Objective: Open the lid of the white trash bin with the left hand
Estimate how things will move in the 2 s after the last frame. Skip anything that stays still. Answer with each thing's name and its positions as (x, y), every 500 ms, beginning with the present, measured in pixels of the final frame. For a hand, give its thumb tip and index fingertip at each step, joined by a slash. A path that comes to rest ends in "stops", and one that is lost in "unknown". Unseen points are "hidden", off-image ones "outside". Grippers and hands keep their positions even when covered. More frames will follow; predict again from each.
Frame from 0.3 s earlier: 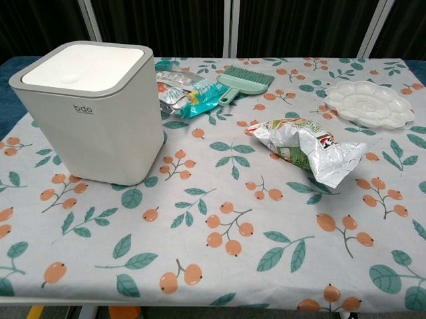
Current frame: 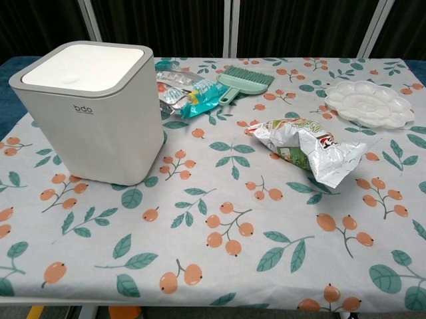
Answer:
white trash bin lid: (85, 67) (85, 67) (86, 68) (93, 52) (100, 28)
left robot hand: outside outside (19, 151)/(78, 71) (35, 155)/(89, 78) outside

